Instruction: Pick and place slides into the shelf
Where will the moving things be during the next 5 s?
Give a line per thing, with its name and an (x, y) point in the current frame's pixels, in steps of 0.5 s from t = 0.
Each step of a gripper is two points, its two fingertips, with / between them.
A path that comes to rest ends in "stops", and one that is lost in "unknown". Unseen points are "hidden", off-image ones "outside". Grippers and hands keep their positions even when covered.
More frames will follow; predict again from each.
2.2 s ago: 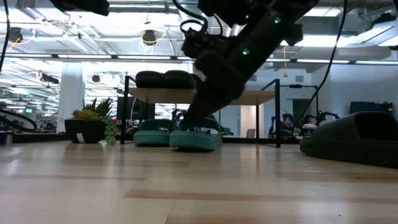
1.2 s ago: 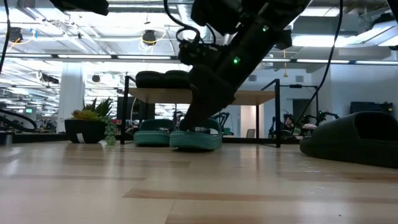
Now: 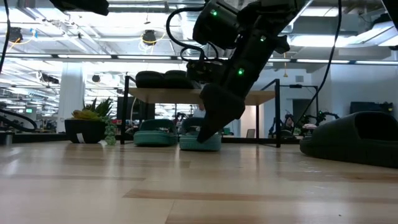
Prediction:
teal slide sandal: (200, 134) (202, 134) (204, 134) (205, 134) (205, 134) (206, 134) (206, 135) (212, 135) (218, 136) stops
robot's left gripper: (109, 14)/(110, 9) (110, 13)/(111, 9) (110, 13)/(111, 8) (110, 13)/(111, 8) (110, 13)/(111, 8) (111, 12)/(112, 7) (111, 12)/(112, 7) (111, 11)/(113, 6) (111, 10)/(113, 6) (112, 10)/(114, 5) (113, 7)/(115, 2)
robot's right gripper: (200, 140)/(201, 139) (213, 146)/(214, 145) (211, 143)/(211, 142) (212, 142)/(212, 141) (200, 135)/(200, 134) (208, 140)/(208, 138) (210, 140)/(210, 139) (231, 145)/(231, 145) (236, 146)/(236, 145) (234, 145)/(232, 143) (223, 137)/(220, 134)

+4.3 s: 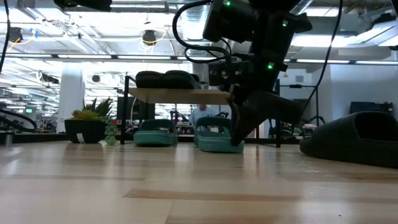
teal slide sandal: (218, 136) (218, 135) (218, 135) (218, 134) (218, 134) (218, 134) (218, 134) (216, 134) (212, 134) (208, 134) (204, 133)
robot's right gripper: (234, 145)/(234, 145) (231, 140)/(228, 136) (218, 135)/(217, 132) (219, 137)/(217, 134) (218, 137)/(216, 135) (218, 137)/(217, 135) (220, 138)/(220, 138) (223, 138)/(223, 138) (228, 139)/(228, 139) (220, 136)/(220, 136) (212, 133)/(212, 133)

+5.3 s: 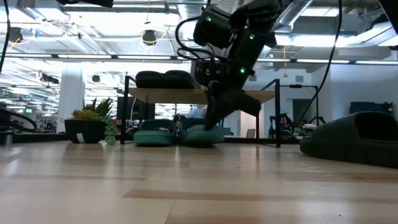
teal slide sandal: (201, 132) (195, 129) (193, 131) (191, 133) (190, 133) (191, 133) (190, 133) stops
robot's right gripper: (206, 128)/(206, 128) (191, 118)/(191, 118) (180, 136)/(180, 136) (184, 136)/(184, 136) (180, 131)/(180, 131) (182, 132)/(182, 132) (179, 131)/(179, 131) (172, 128)/(172, 128) (177, 131)/(177, 131) stops

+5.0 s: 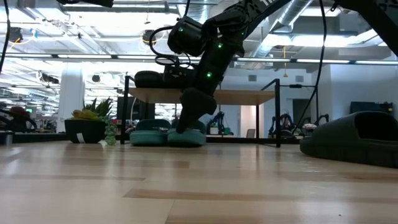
robot's left gripper: (114, 6)/(116, 1) (114, 6)/(116, 1) (114, 6)/(116, 1) (114, 6)/(116, 1) (114, 6)/(116, 1) (114, 6)/(116, 1) (114, 6)/(116, 1) (114, 5)/(116, 0) (116, 4)/outside (122, 9)/(127, 4) (140, 26)/(145, 22)
robot's right gripper: (178, 131)/(178, 130) (178, 131)/(178, 130) (178, 131)/(178, 130) (179, 132)/(179, 131) (183, 135)/(183, 133) (187, 102)/(187, 101) (204, 62)/(203, 63) (239, 17)/(238, 20) (297, 4)/(294, 10) (351, 16)/(347, 23) (391, 34)/(384, 41)

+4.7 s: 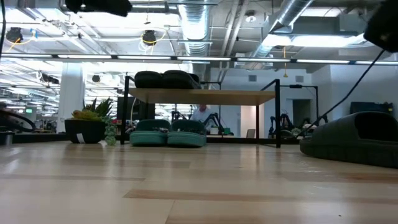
dark olive slide sandal: (361, 141) (361, 141) (361, 141) (361, 141) (361, 141) (361, 141) (361, 141) (354, 108) (311, 56) (263, 44) (234, 59)
robot's left gripper: (128, 15)/(132, 11) (153, 24)/(158, 19) (191, 16)/(195, 8) (215, 23)/(221, 16) (167, 18)/(172, 12) (136, 15)/(140, 10) (128, 13)/(132, 8) (127, 15)/(131, 9) (113, 9)/(116, 4) outside outside
robot's right gripper: (371, 24)/(366, 32) outside/(392, 50) outside outside (388, 93)/(377, 93) (382, 114)/(358, 110) (364, 133)/(349, 125) (335, 103)/(335, 103) (285, 57)/(285, 57) (247, 38)/(247, 38) (229, 53)/(229, 53)

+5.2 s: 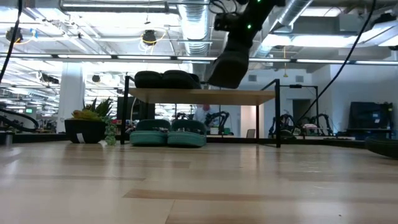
dark olive slide sandal: (228, 70) (220, 78) (216, 79) (213, 78) stops
robot's right gripper: (224, 64)/(224, 64) (217, 78)/(217, 78) (209, 82)/(209, 82) (208, 82)/(208, 81) (206, 83)/(207, 81) (204, 82)/(205, 80) (203, 82)/(203, 80) (203, 84)/(205, 79) (204, 84)/(206, 79) (208, 74)/(209, 69) (226, 45)/(224, 42)

